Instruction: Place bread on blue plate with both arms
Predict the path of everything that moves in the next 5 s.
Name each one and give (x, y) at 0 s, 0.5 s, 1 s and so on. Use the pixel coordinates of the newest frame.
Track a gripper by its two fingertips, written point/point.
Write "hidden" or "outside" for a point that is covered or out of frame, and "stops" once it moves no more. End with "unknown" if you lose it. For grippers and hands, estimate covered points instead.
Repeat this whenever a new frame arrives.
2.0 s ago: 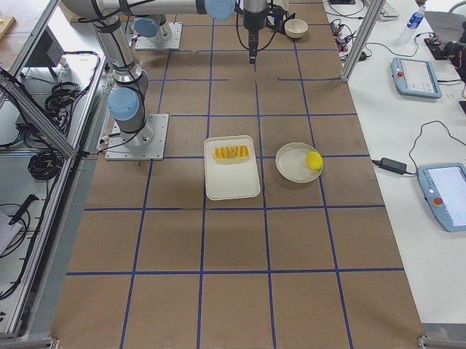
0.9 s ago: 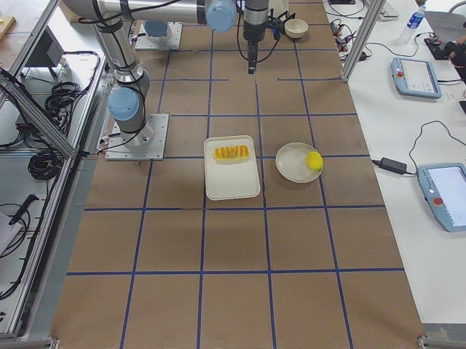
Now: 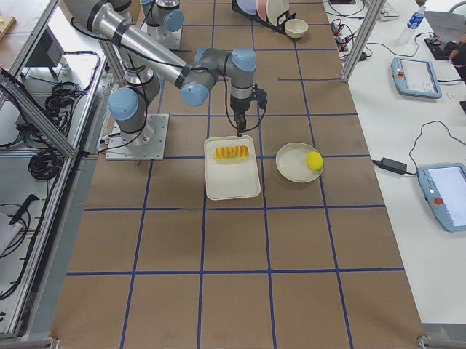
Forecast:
yellow striped bread: (231, 152) (231, 152) (231, 152) (231, 152) (230, 152) (230, 151) (230, 151) (234, 148) (234, 140) (234, 129) (238, 114)
blue plate: (248, 3) (248, 3) (248, 3) (248, 3) (248, 3) (248, 3) (248, 1) hidden hidden (237, 7) (242, 26)
robot's left gripper: outside outside outside outside outside outside outside outside outside outside (241, 13)/(241, 14)
robot's right gripper: (237, 121)/(240, 136) (235, 137)/(238, 151) (237, 146)/(240, 161) (236, 144)/(238, 159) (233, 143)/(235, 159) (230, 144)/(232, 159) (230, 150)/(231, 155) (234, 150)/(234, 153) (235, 139)/(235, 141) (233, 135)/(234, 137) (236, 128)/(237, 130)

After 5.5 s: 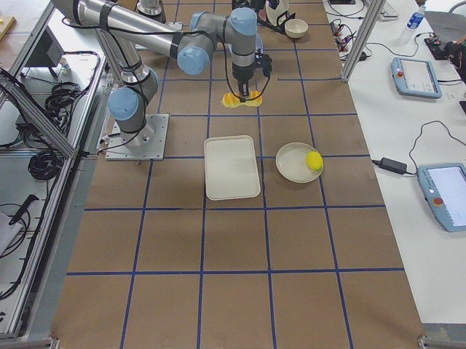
yellow striped bread: (242, 99) (245, 90) (249, 81) (252, 72) (252, 71) (257, 69) (260, 68) (257, 69) (254, 71) (252, 74) (252, 78)
blue plate: (247, 45) (250, 56) (253, 68) (255, 78) stops
robot's left gripper: (248, 35)/(249, 36) (250, 49)/(250, 49) (253, 56)/(254, 56) (257, 57)/(258, 58) (259, 41)/(262, 44) (249, 10)/(252, 16) outside outside stops
robot's right gripper: (243, 100)/(243, 102) (249, 84)/(249, 85) (253, 75)/(253, 77) (253, 74)/(253, 75) (253, 72)/(253, 74) (254, 66)/(254, 67) (260, 70)/(260, 71) (256, 75)/(256, 76) (251, 73)/(252, 75) (251, 71)/(252, 75) (252, 64)/(255, 76)

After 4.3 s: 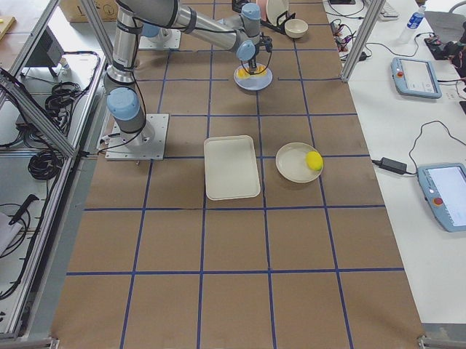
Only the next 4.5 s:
robot's right gripper: (251, 72)/(252, 74) (251, 67)/(254, 76) (261, 56)/(264, 68) (275, 51)/(277, 62) (275, 55)/(276, 68) (268, 55)/(270, 69) (246, 38)/(249, 53) (241, 33)/(244, 47) (244, 34)/(246, 48) (245, 35)/(247, 49)

